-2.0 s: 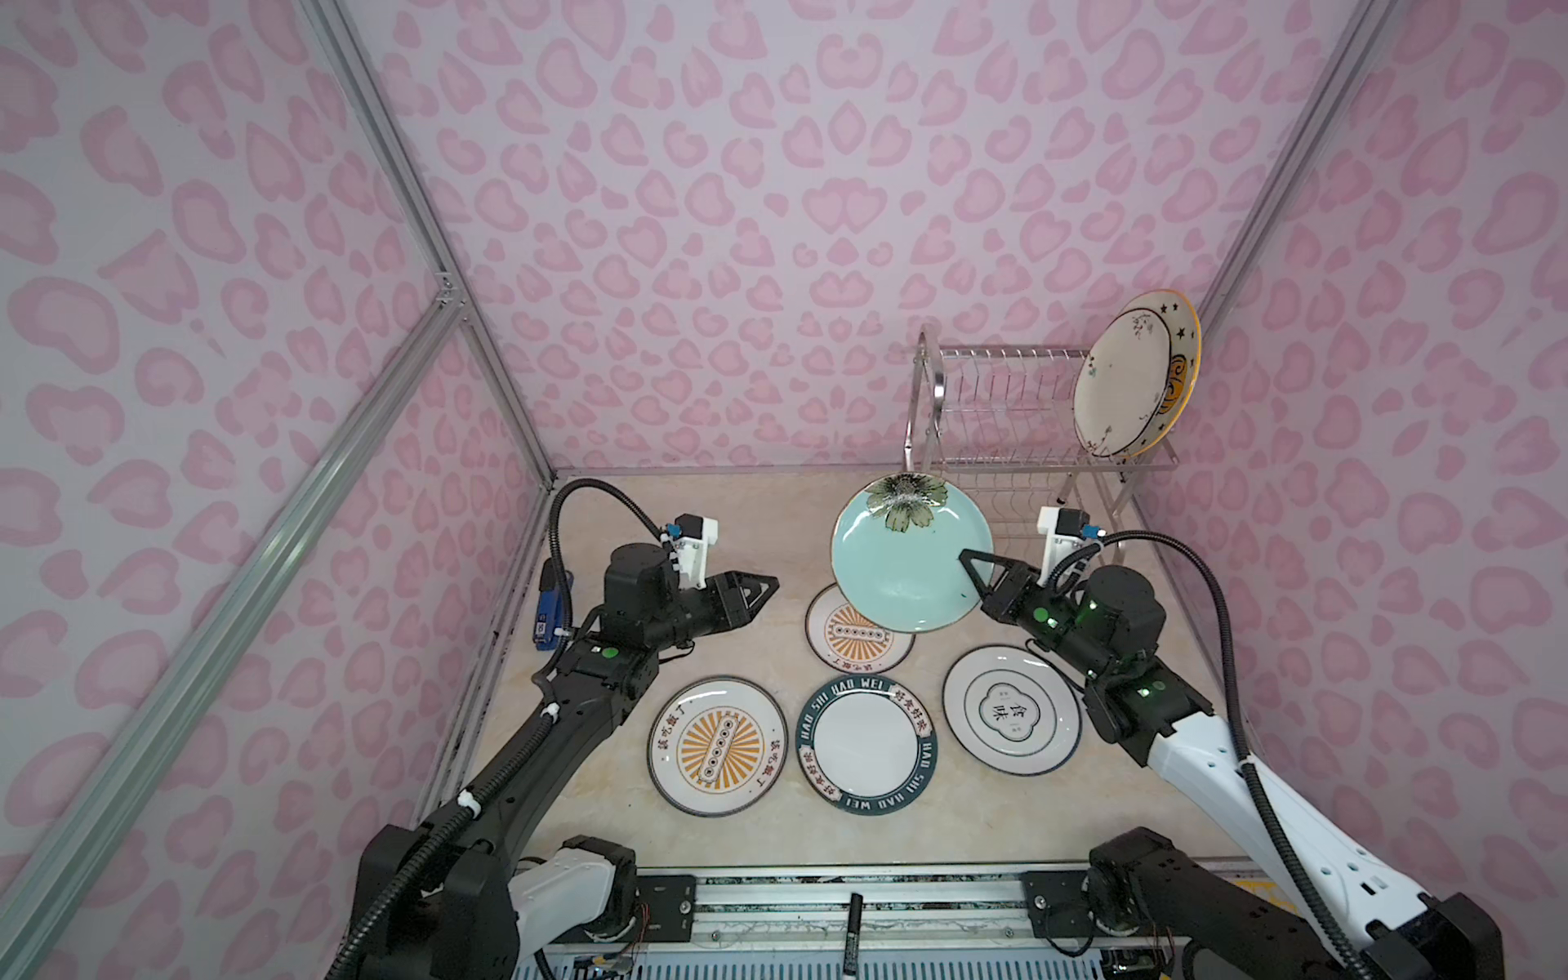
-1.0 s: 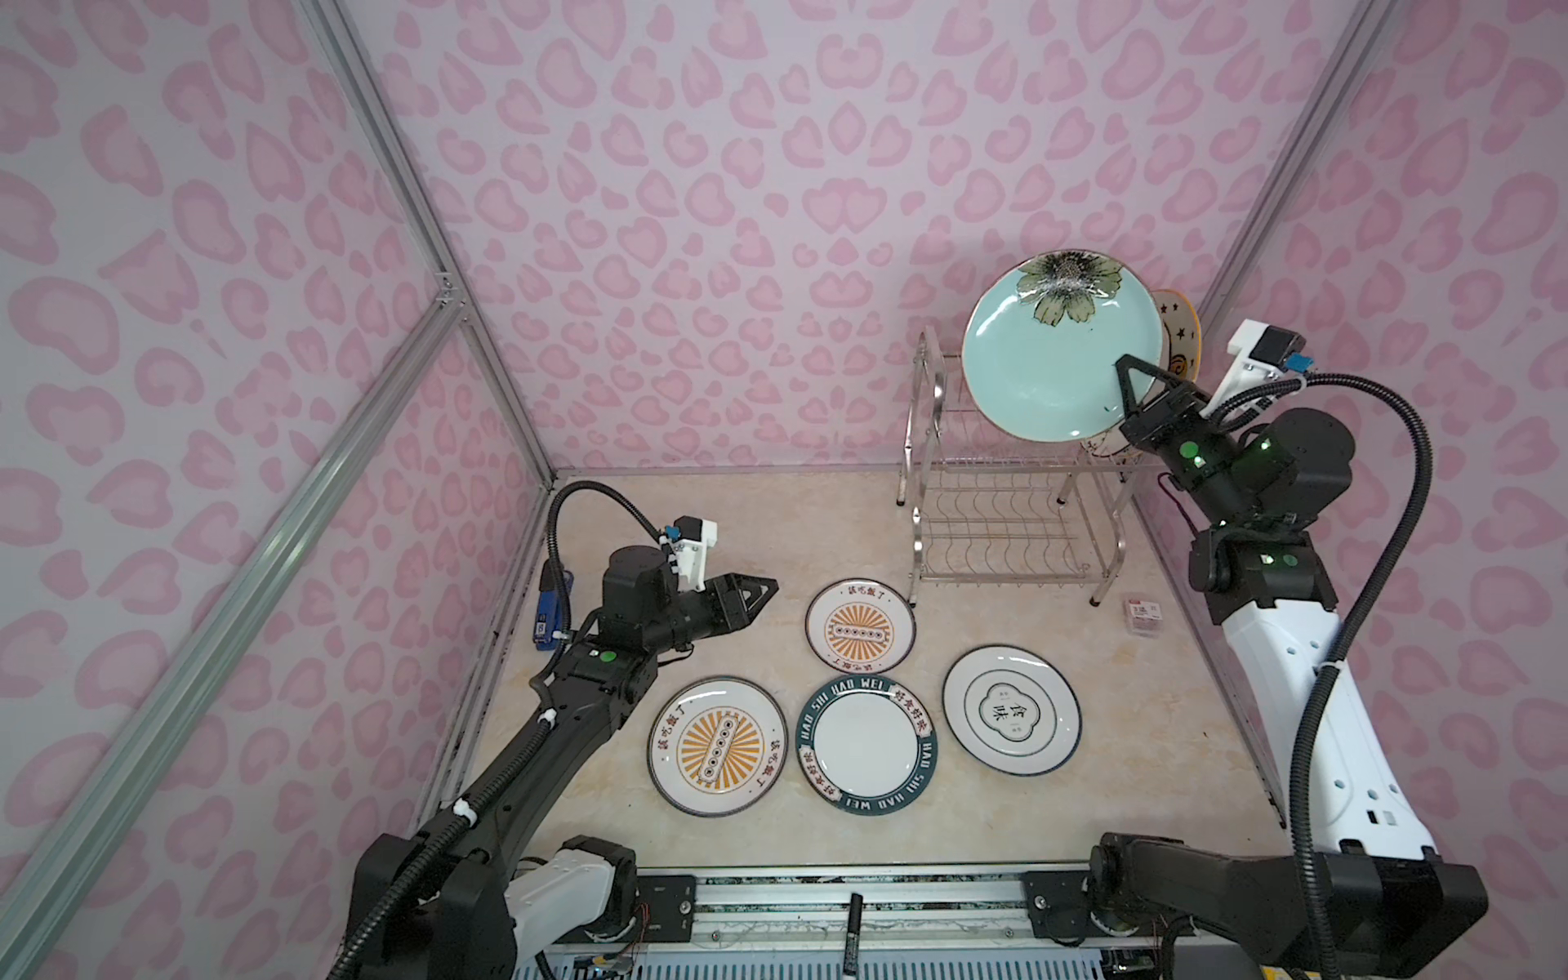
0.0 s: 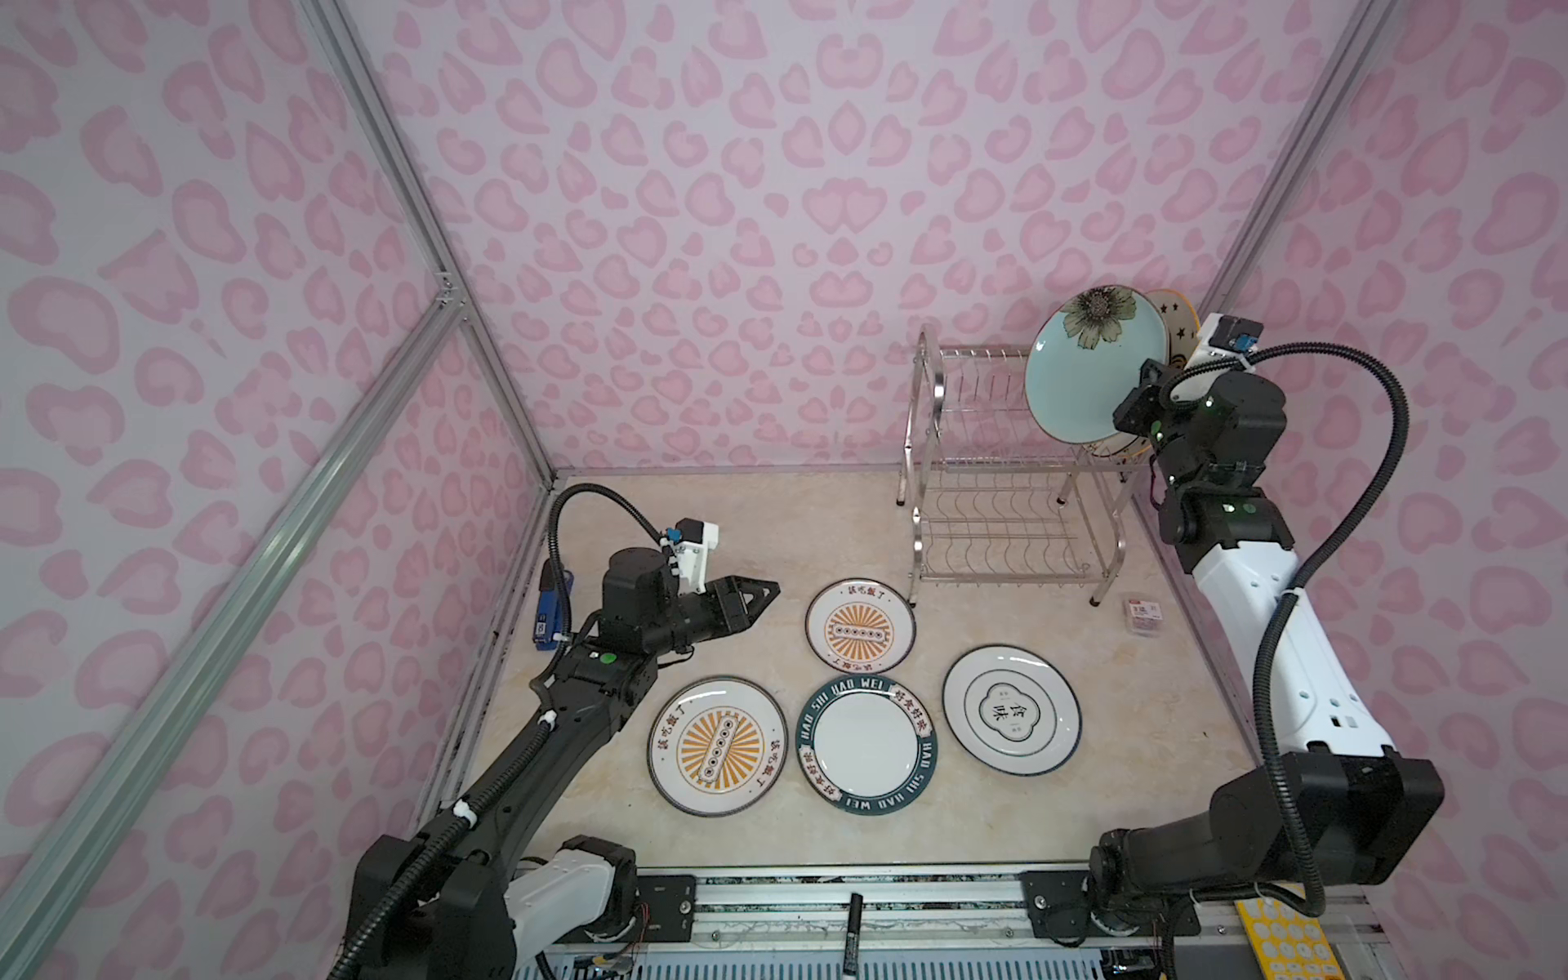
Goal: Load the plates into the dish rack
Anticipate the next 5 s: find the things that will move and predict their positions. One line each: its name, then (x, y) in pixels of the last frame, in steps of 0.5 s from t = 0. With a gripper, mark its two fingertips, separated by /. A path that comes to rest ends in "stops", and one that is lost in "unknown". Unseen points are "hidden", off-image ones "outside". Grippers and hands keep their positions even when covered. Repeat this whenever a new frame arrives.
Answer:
robot's right gripper: (1148, 362)/(1152, 363) (1131, 359)/(1136, 360) (1138, 357)/(1143, 357) (1135, 350)/(1140, 350) (1128, 349)/(1133, 348) (1124, 349)/(1129, 348) (1118, 352)/(1122, 351) (1115, 356)/(1120, 355) (1101, 354)/(1146, 350) (1109, 337)/(1188, 333) (1169, 310)/(1275, 313)

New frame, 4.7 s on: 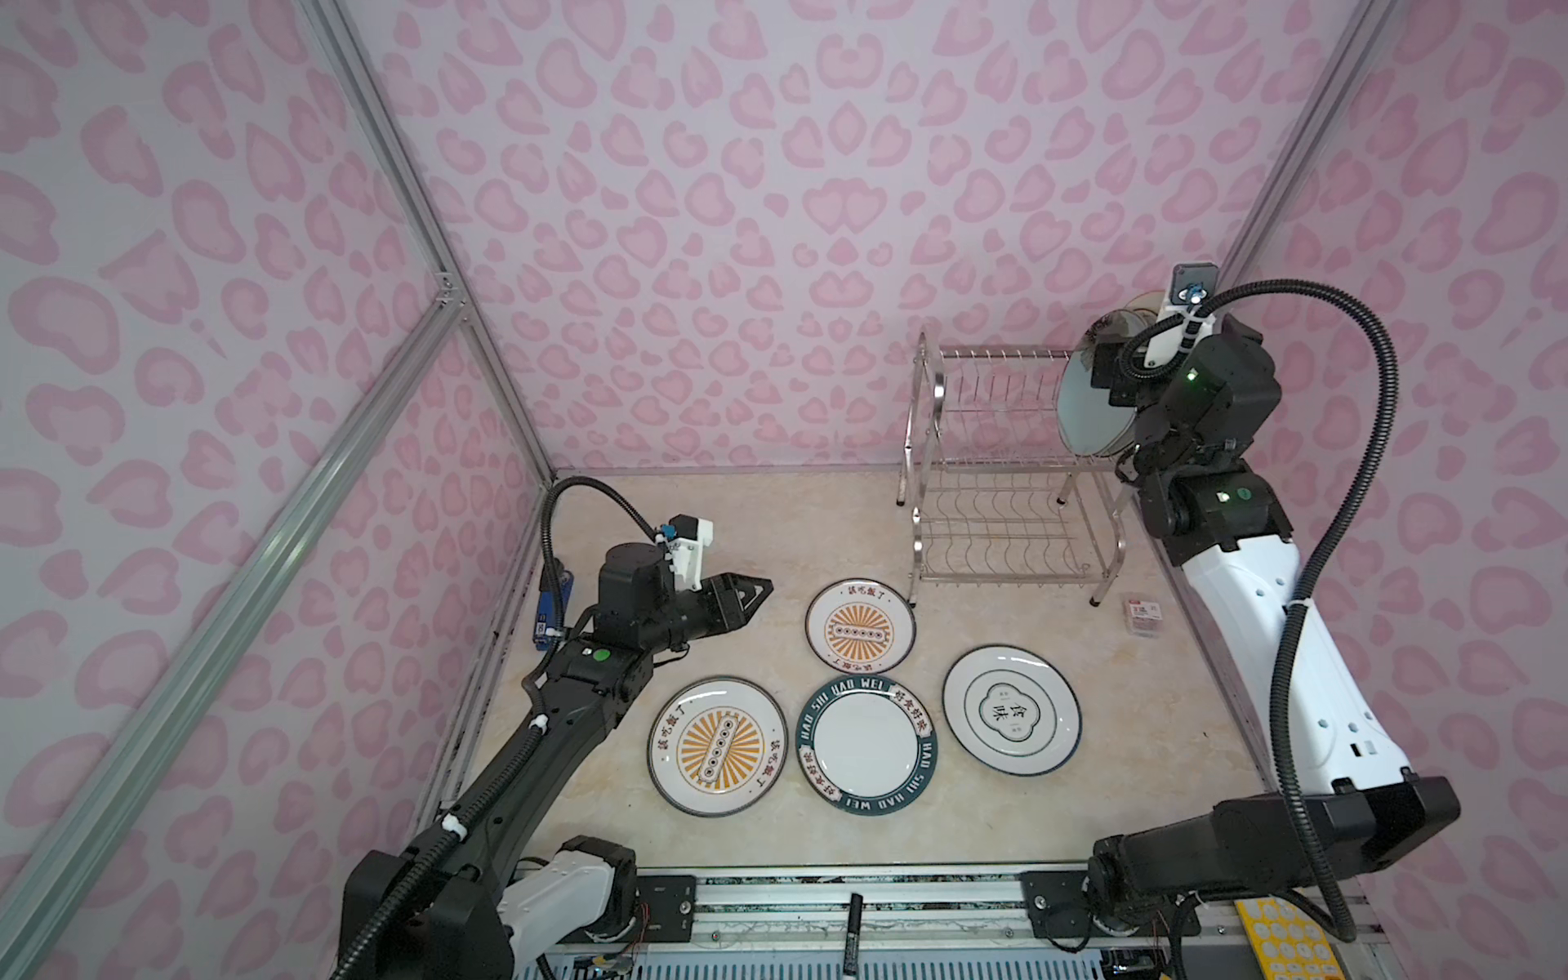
large orange sunburst plate: (718, 745) (718, 745) (718, 745) (718, 745) (718, 745) (718, 745) (718, 745) (718, 745) (720, 739) (724, 730) (723, 700)
robot's left gripper: (756, 589)/(772, 585) (733, 579)/(755, 575) (717, 593)/(742, 588) (723, 640)/(743, 634) (714, 674)/(734, 665) (667, 737)/(690, 718) (646, 773)/(669, 746) (656, 797)/(676, 773) (670, 786)/(677, 776) (670, 779)/(675, 771) (674, 758)/(678, 752)
robot's right gripper: (1120, 321)/(1219, 319) (1168, 344)/(1268, 348) (1036, 524)/(1097, 528) (982, 617)/(1033, 622) (935, 634)/(980, 635) (904, 627)/(947, 625) (909, 621)/(952, 619) stops

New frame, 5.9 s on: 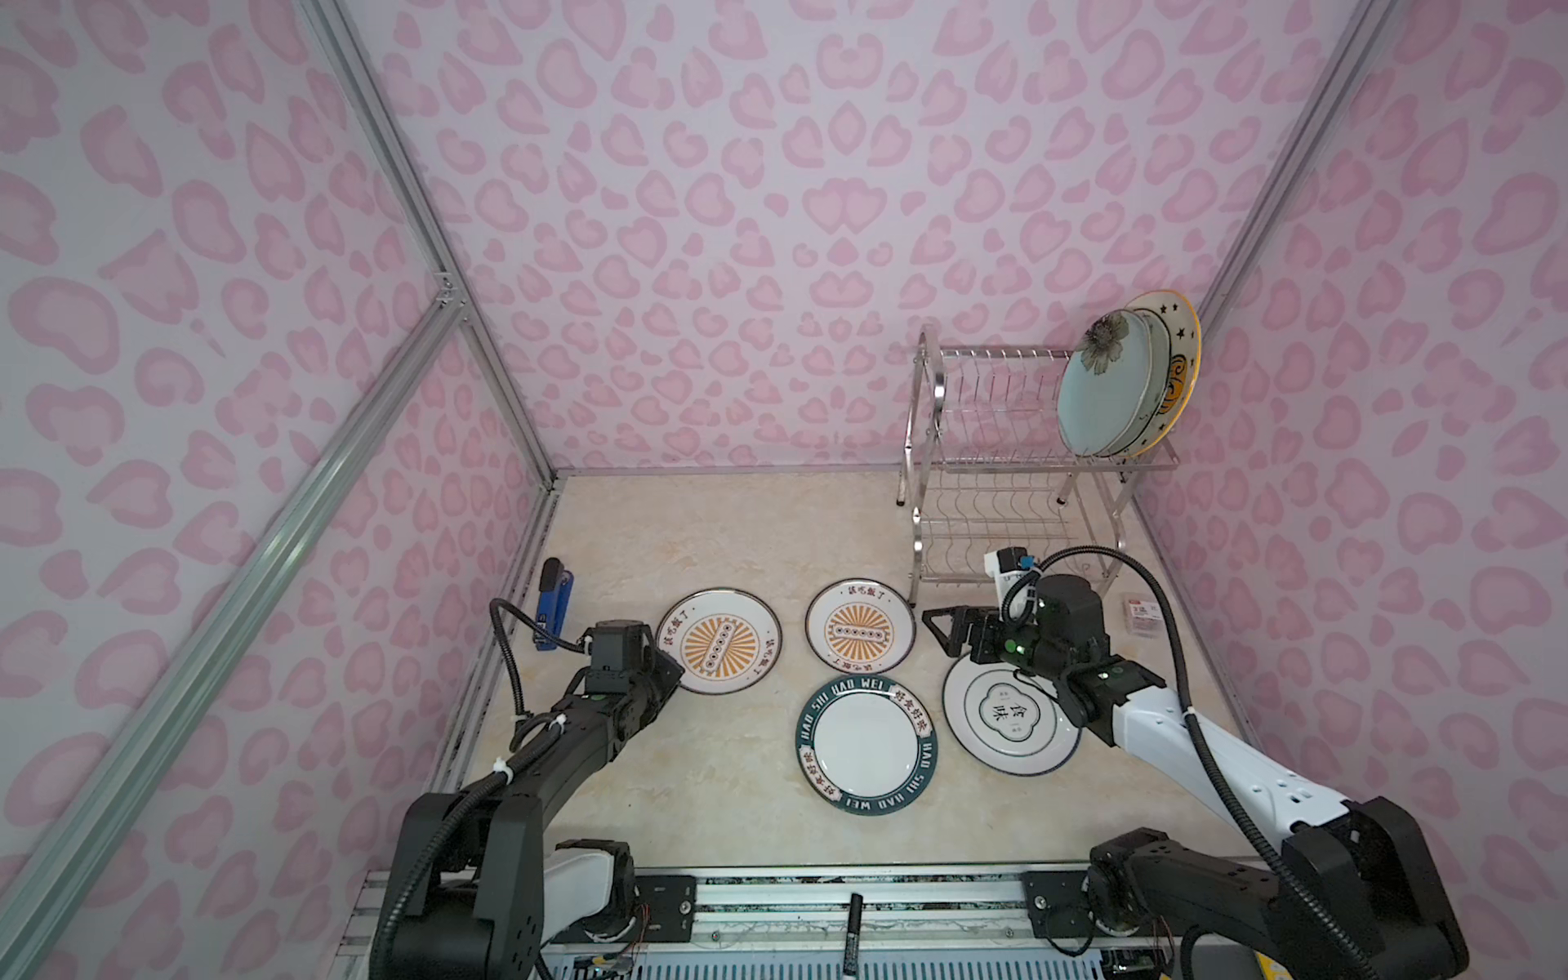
large orange sunburst plate: (718, 639) (725, 623) (730, 610) (732, 609) (741, 600) (728, 579) (761, 576) (810, 580) (847, 584) stops
robot's left gripper: (669, 675)/(672, 672) (683, 640)/(686, 637) (681, 650)/(691, 637) (700, 652)/(708, 642) (706, 637)/(708, 634) (689, 617)/(691, 615) (696, 588)/(698, 587) (761, 595)/(763, 594) (794, 600)/(795, 599) stops
robot's right gripper: (925, 615)/(968, 615) (934, 618)/(977, 618) (940, 619)/(984, 619) (942, 618)/(986, 619) (947, 618)/(991, 620) (946, 619)/(989, 622) (911, 618)/(949, 618) (875, 613)/(909, 611) (877, 605)/(900, 605) (886, 601)/(896, 602) (889, 594)/(891, 594)

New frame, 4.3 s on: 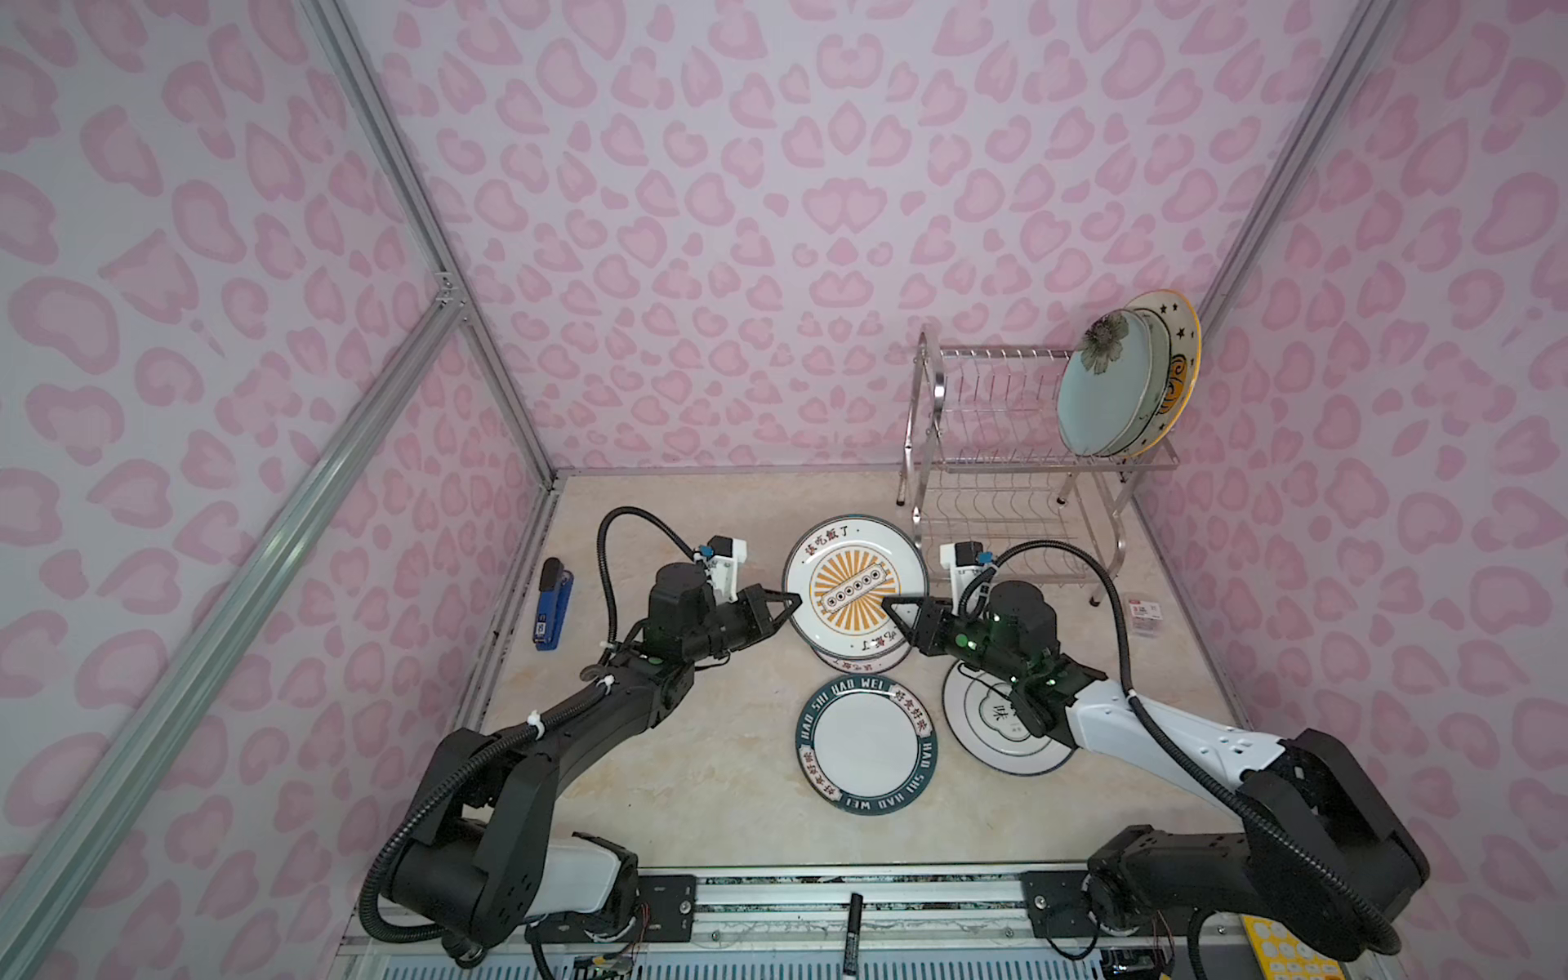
large orange sunburst plate: (855, 586) (853, 581) (853, 583) (888, 567) (965, 467) (1028, 391) (1085, 326) (1080, 344) (1075, 363) stops
robot's left gripper: (799, 601)/(801, 600) (798, 600)/(800, 599) (789, 601)/(800, 596) (754, 594)/(775, 587) (741, 600)/(763, 592) (743, 603)/(765, 596) (742, 605)/(764, 599) stops
robot's right gripper: (883, 602)/(896, 602) (890, 595)/(892, 595) (889, 593)/(891, 594) (927, 579)/(929, 579) (1008, 491)/(1010, 490) (1096, 370)/(1099, 370) (1129, 346)/(1133, 346) (1125, 359)/(1129, 359) (1107, 372)/(1112, 372) (1104, 377)/(1109, 377) (1099, 383)/(1104, 383)

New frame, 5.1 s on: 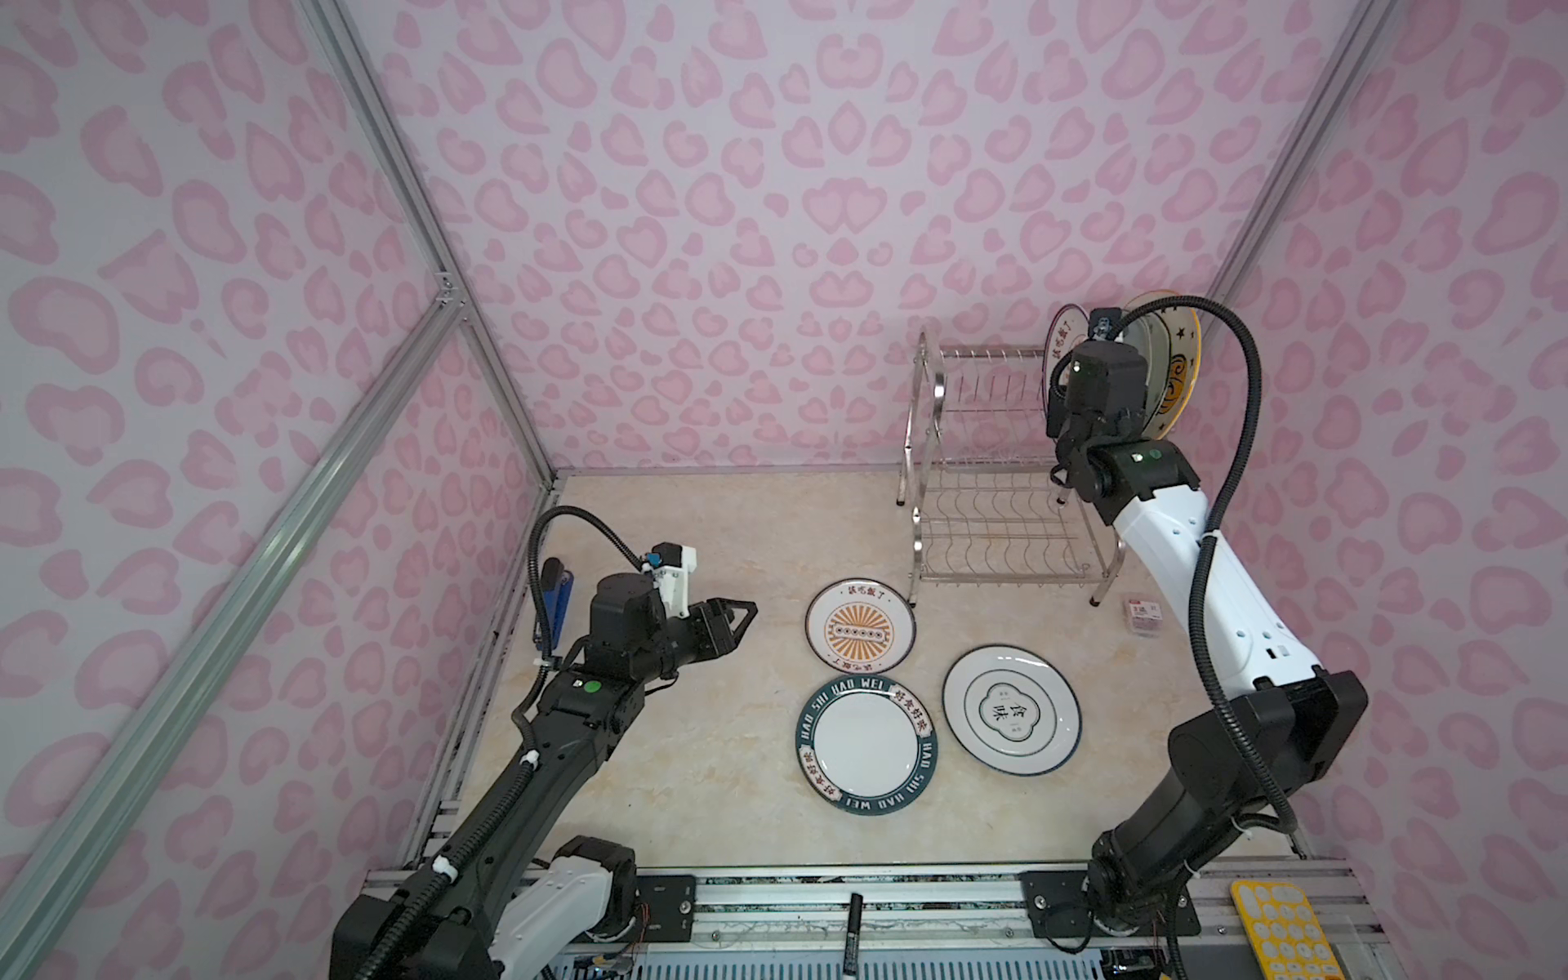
robot's left gripper: (733, 612)/(755, 607) (732, 612)/(754, 607) (732, 615)/(754, 609) (733, 616)/(756, 610) (733, 622)/(756, 614) (751, 646)/(773, 635) (782, 656)/(803, 644) (801, 643)/(820, 632) (807, 639)/(822, 629) stops
robot's right gripper: (1099, 384)/(1103, 384) (1097, 388)/(1102, 389) (1086, 384)/(1127, 386) (1123, 353)/(1190, 360) (1085, 484)/(1142, 492) (993, 589)/(1036, 596) (989, 614)/(1029, 624) stops

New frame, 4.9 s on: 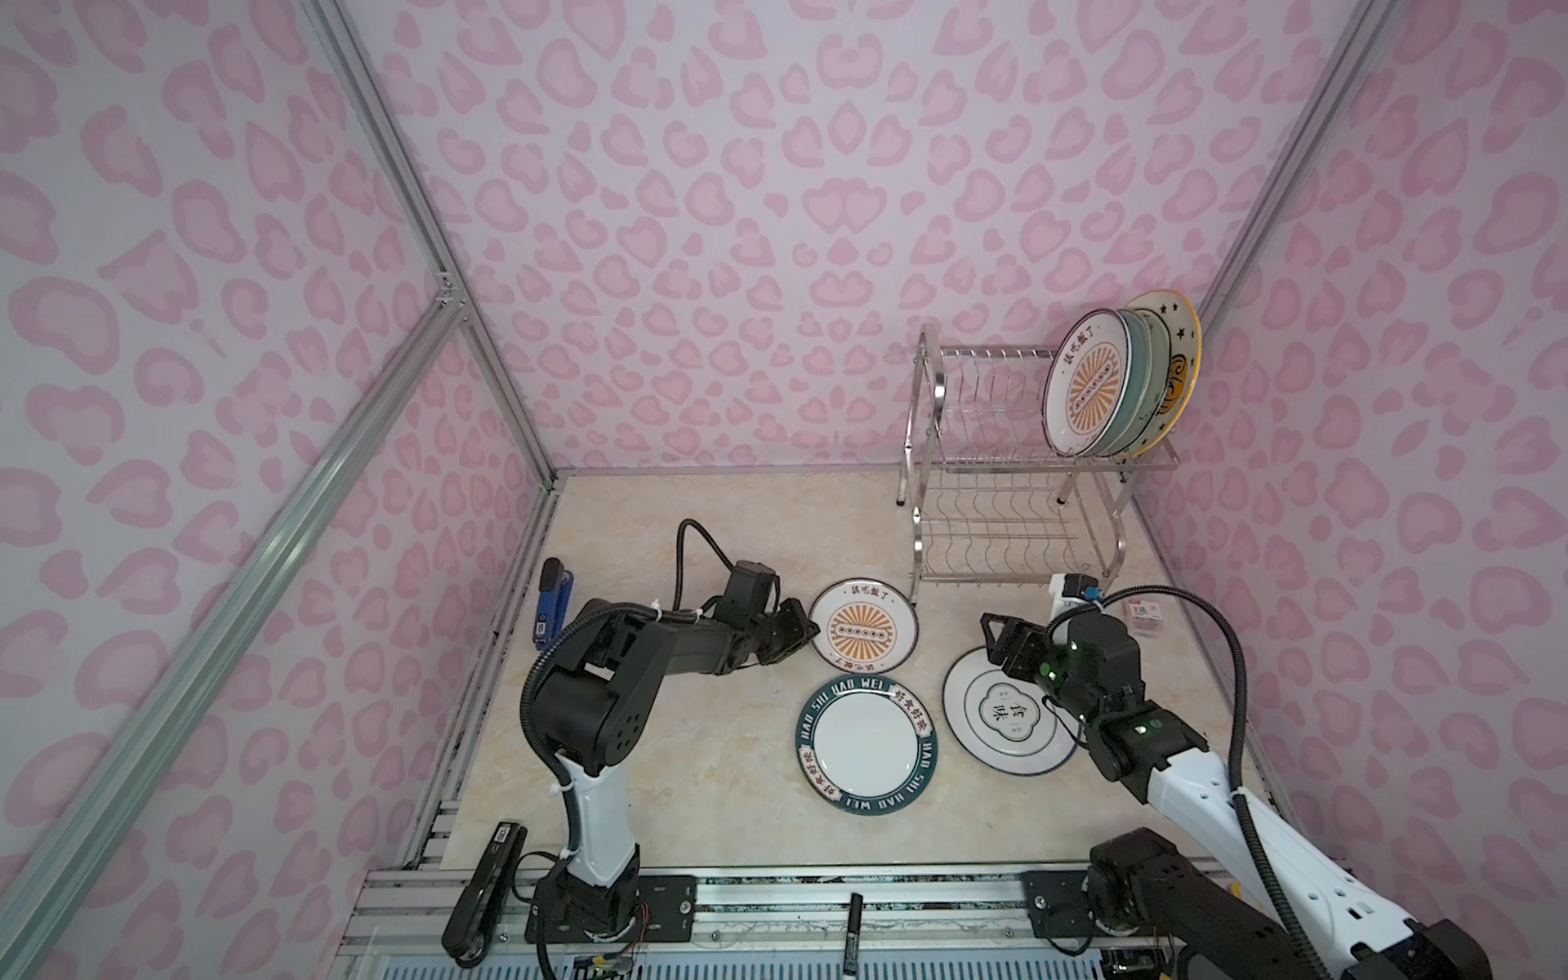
small orange sunburst plate: (862, 625) (853, 622) (831, 613) (832, 616) (835, 613) (835, 612) (833, 610) (835, 609) (837, 608) (844, 611) (858, 606)
robot's left gripper: (815, 633)/(818, 631) (805, 628)/(807, 626) (785, 616)/(787, 614) (780, 622)/(781, 621) (784, 618)/(786, 617) (784, 614)/(786, 613) (783, 614)/(784, 613) (778, 616)/(781, 615) (770, 623)/(782, 616) stops
robot's right gripper: (985, 617)/(1024, 629) (986, 617)/(1025, 628) (969, 619)/(1006, 630) (921, 617)/(954, 629) (882, 613)/(908, 624) (867, 611)/(880, 617) (865, 611)/(871, 614) (865, 606)/(866, 607) (870, 604)/(872, 605) (881, 606)/(883, 607) (895, 603)/(897, 604)

